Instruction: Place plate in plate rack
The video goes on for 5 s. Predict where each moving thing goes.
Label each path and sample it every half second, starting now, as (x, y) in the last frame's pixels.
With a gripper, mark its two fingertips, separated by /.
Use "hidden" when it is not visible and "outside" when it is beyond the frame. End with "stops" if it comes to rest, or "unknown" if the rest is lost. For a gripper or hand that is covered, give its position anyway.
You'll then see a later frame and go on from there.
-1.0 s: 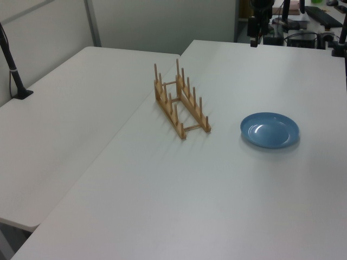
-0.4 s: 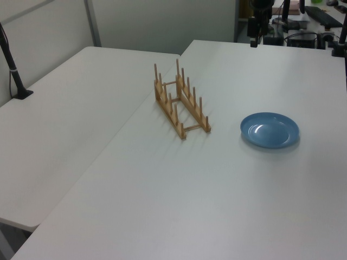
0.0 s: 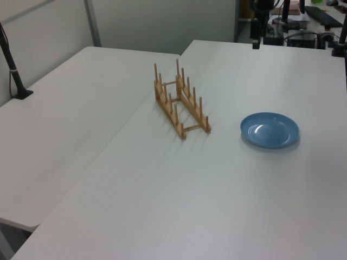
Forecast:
blue plate: (269, 130) (269, 130) (270, 130) (270, 132) (261, 130) (237, 109) (212, 80) (184, 49) (177, 53) (178, 63) (177, 62)
gripper: (262, 37)/(256, 49) (257, 67)/(257, 78) (260, 103)/(262, 114) (262, 115)/(263, 121) (258, 113)/(258, 114) (241, 90)/(241, 90) (220, 58)/(220, 59) (202, 32)/(201, 32) (193, 33)/(193, 34) (192, 43)/(192, 44) (192, 38)/(192, 39)

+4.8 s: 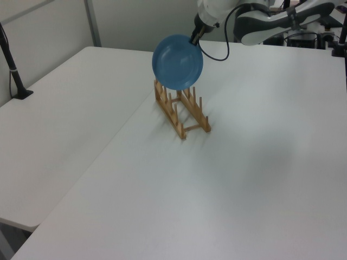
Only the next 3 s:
blue plate: (178, 62) (175, 61) (177, 73) (179, 81) stops
gripper: (192, 41)/(192, 42) (191, 39)/(190, 40) (190, 47)/(189, 48) (193, 42)/(186, 55) (198, 44)/(184, 59) (230, 50)/(219, 62) (262, 41)/(254, 51)

